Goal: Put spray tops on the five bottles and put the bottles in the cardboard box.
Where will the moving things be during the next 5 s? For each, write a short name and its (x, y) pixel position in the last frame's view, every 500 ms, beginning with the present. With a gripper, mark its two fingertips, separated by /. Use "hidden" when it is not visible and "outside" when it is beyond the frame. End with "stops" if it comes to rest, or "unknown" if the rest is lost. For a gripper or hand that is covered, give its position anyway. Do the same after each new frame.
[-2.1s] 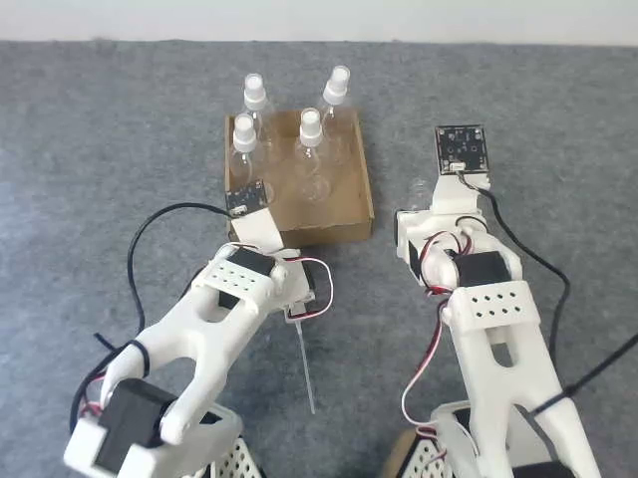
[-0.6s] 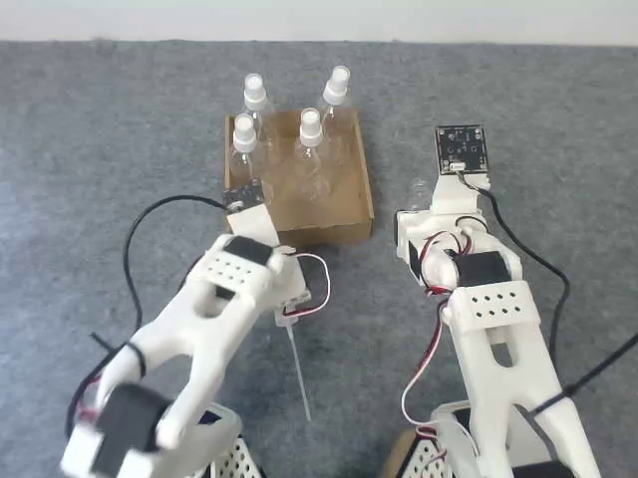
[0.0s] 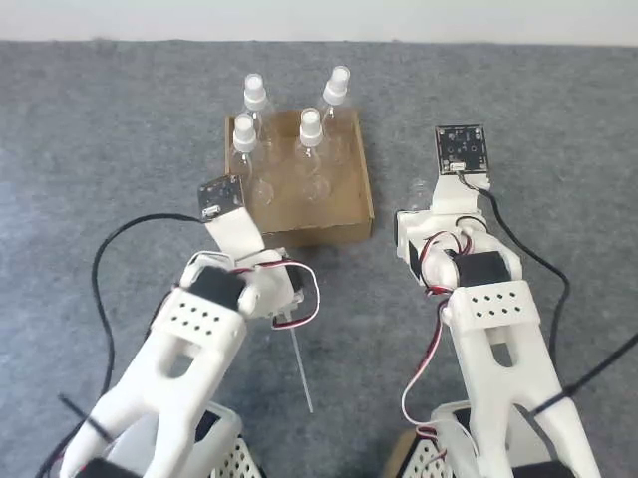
white spray top with dip tube: (285, 303) (262, 283) (245, 261) (208, 245) (171, 234) (167, 228) (169, 225) (175, 223) (186, 226) (207, 233) (239, 242)
clear plastic bottle: (423, 228) (418, 231) (399, 239) (372, 256) (350, 277) (338, 292) (335, 298) (331, 303) stops
left gripper: (271, 285)/(294, 279) (247, 267)/(269, 258) (232, 249)/(252, 238) (193, 232)/(207, 221) (145, 223)/(155, 209) (142, 218)/(150, 203) (142, 215)/(151, 199) (149, 212)/(159, 197) (160, 215)/(172, 200) (183, 220)/(196, 206) (217, 230)/(233, 217)
right gripper: (399, 211)/(445, 209) (392, 217)/(439, 211) (369, 234)/(417, 221) (340, 254)/(387, 235) (320, 277)/(362, 251) (309, 295)/(348, 258) (305, 303)/(343, 261) (302, 309)/(339, 266) stops

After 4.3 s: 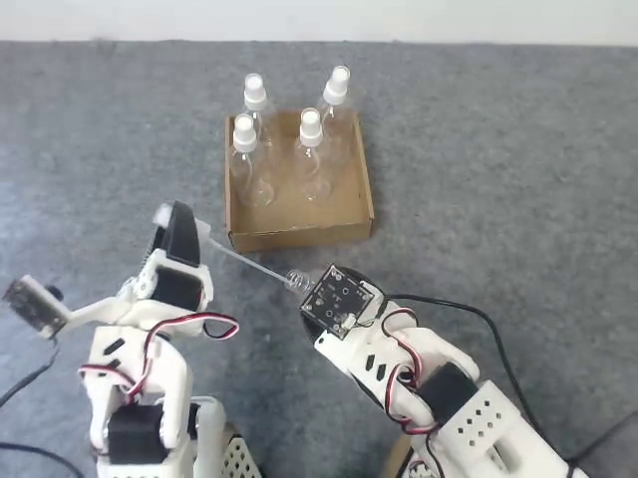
white spray top with dip tube: (191, 228) (224, 238) (256, 247) (283, 256) (286, 259) (289, 261) (289, 261) (289, 261) (288, 255) (271, 251) (248, 272)
clear plastic bottle: (331, 303) (329, 301) (327, 299) (326, 297) (329, 292) (331, 289) (331, 289) (331, 289) (331, 286) (319, 284) (302, 299)
left gripper: (166, 216)/(178, 201) (201, 225)/(215, 212) (236, 235)/(253, 223) (265, 244)/(288, 235) (273, 256)/(319, 251) (278, 266)/(342, 263) (216, 249)/(271, 225) (167, 234)/(214, 192) (169, 226)/(214, 185) (174, 226)/(219, 187) (197, 228)/(249, 196)
right gripper: (302, 309)/(339, 266) (300, 308)/(336, 266) (298, 307)/(334, 266) (298, 305)/(333, 265) (300, 300)/(336, 261) (302, 296)/(338, 257) (302, 295)/(337, 257) (302, 294)/(337, 257) (299, 290)/(336, 252) (281, 289)/(319, 245) (259, 306)/(294, 258)

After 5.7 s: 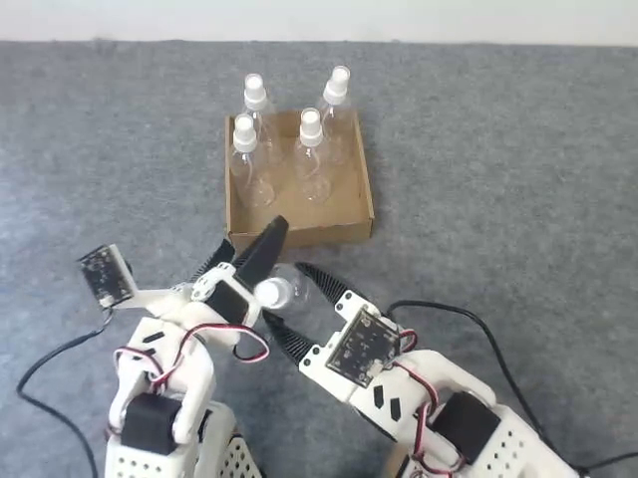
white spray top with dip tube: (274, 293) (284, 292) (290, 284) (291, 283) (326, 250) (340, 220) (329, 181) (335, 169) (338, 165) stops
clear plastic bottle: (286, 288) (289, 285) (295, 277) (297, 275) (331, 246) (343, 213) (335, 187) (341, 189) stops
left gripper: (226, 239)/(283, 216) (220, 240)/(274, 214) (185, 235)/(237, 199) (161, 236)/(208, 194) (129, 231)/(136, 223) (125, 226)/(130, 219) (122, 217)/(127, 209) stops
right gripper: (262, 311)/(296, 263) (267, 307)/(301, 260) (274, 298)/(310, 254) (276, 297)/(311, 254) (306, 264)/(350, 227) (314, 231)/(364, 193) (310, 197)/(357, 167) (317, 188)/(361, 166) (319, 186)/(362, 169) stops

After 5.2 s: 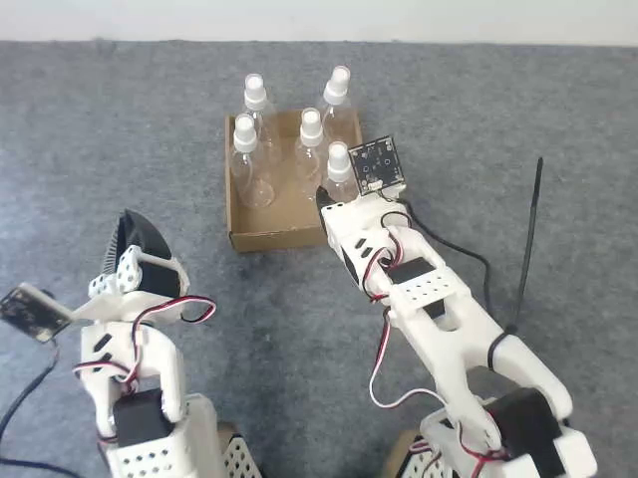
white spray top with dip tube: (339, 163) (341, 168) (352, 157) (351, 162) stops
left gripper: (122, 217)/(127, 209) (122, 217)/(127, 209) (122, 217)/(127, 209) (122, 217)/(127, 209) (122, 217)/(127, 209) (122, 217)/(127, 210) (123, 219)/(129, 212) (123, 222)/(131, 217) (158, 223)/(165, 218) (192, 225)/(199, 222) (208, 233)/(216, 231)
right gripper: (320, 186)/(362, 171) (321, 190)/(364, 174) (329, 195)/(371, 179) (331, 202)/(373, 186) (340, 210)/(374, 200) (352, 214)/(372, 209) (375, 210)/(388, 207) (382, 211)/(394, 209) (386, 218)/(396, 217) (403, 225)/(413, 223) (420, 245)/(430, 244)

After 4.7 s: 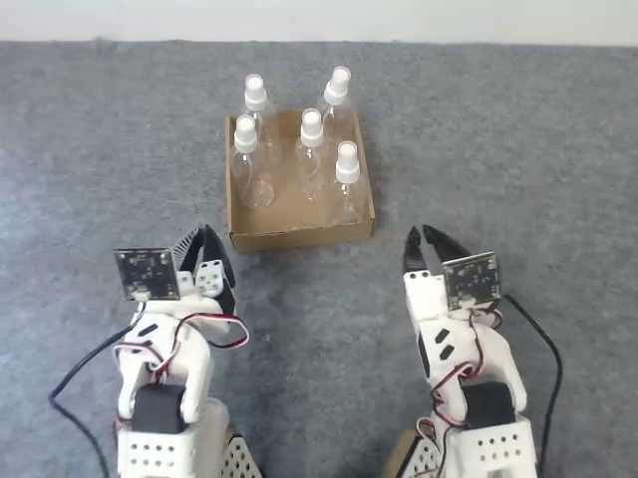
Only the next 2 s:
left gripper: (199, 227)/(207, 225) (211, 245)/(220, 242) (217, 292)/(227, 289) (218, 304)/(228, 301) (217, 305)/(227, 302)
right gripper: (414, 226)/(424, 225) (422, 262)/(431, 261) (420, 320)/(430, 318) (420, 332)/(430, 330) (420, 332)/(430, 330)

